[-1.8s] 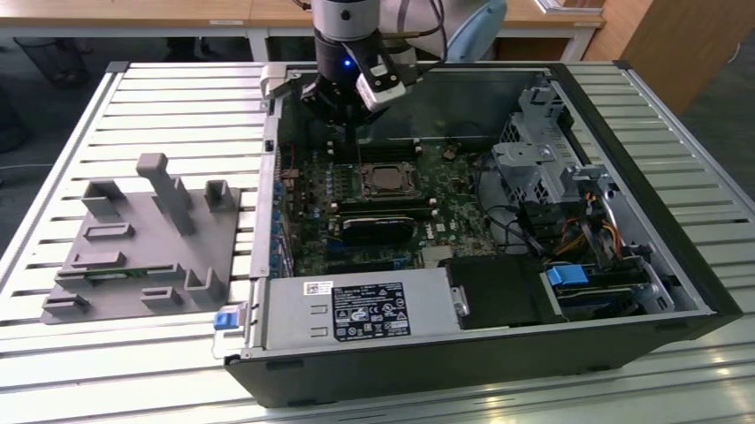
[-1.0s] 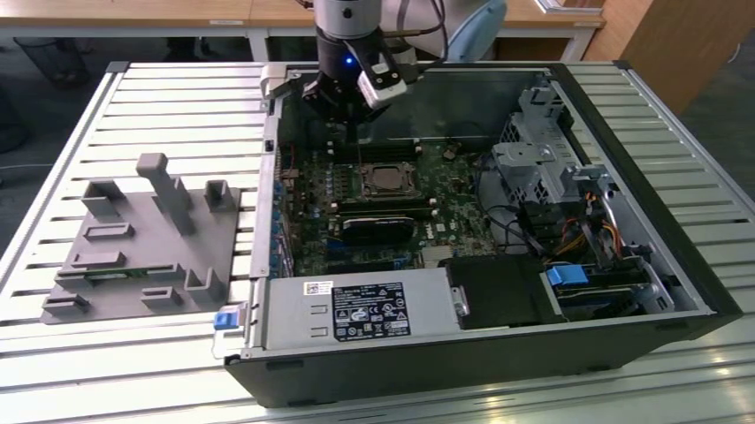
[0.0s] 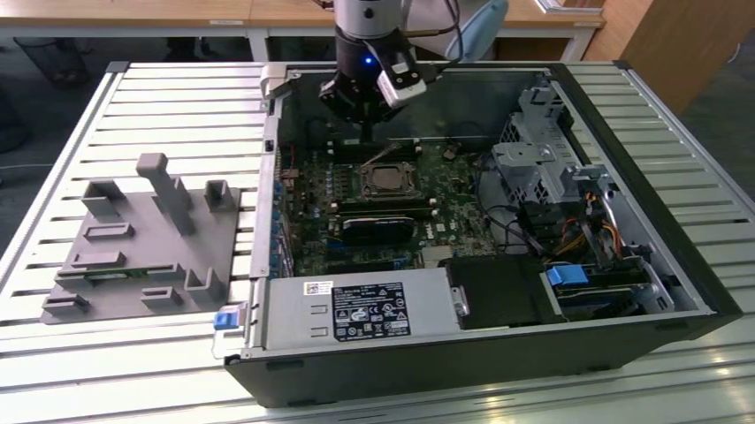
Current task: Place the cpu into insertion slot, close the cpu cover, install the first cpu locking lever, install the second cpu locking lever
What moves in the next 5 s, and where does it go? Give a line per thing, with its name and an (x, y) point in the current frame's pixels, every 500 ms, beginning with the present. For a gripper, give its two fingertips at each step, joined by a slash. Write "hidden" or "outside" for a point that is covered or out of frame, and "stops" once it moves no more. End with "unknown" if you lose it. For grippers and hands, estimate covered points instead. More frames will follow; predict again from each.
gripper: (370, 142)/(369, 142) (375, 140)/(374, 140) (376, 141)/(374, 141) (376, 144)/(375, 144) (379, 148)/(377, 148) (383, 149)/(382, 149) (384, 151)/(383, 151) (386, 152)/(384, 152) stops

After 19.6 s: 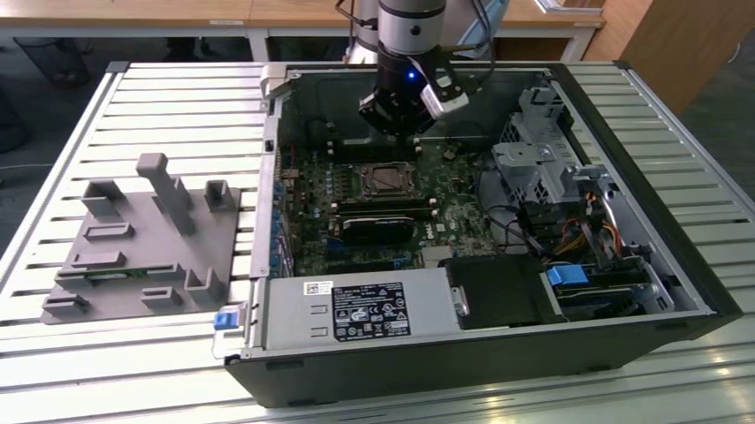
gripper: (402, 154)/(401, 154) (403, 153)/(401, 153) (403, 158)/(402, 158) (404, 164)/(403, 164) (404, 166)/(402, 166) (405, 171)/(403, 171) (405, 175)/(404, 175) (405, 173)/(403, 173) (405, 177)/(404, 177) stops

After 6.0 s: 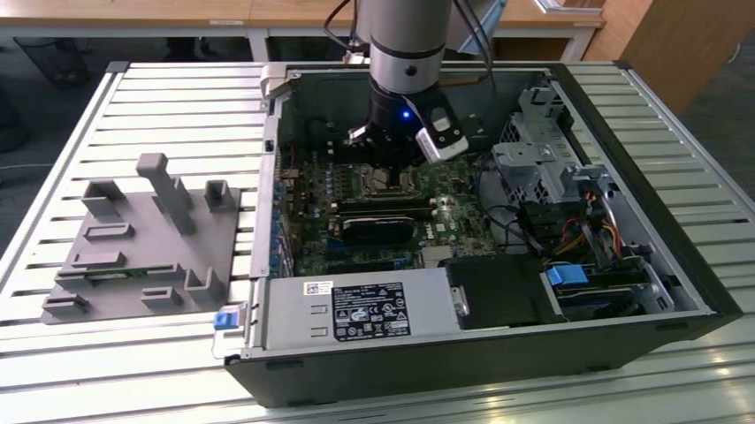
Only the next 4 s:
gripper: (396, 184)/(394, 184) (389, 185)/(388, 185) (385, 186)/(384, 186) (385, 189)/(383, 189) (382, 191)/(380, 191) (378, 193)/(376, 193) (377, 195)/(375, 195) stops

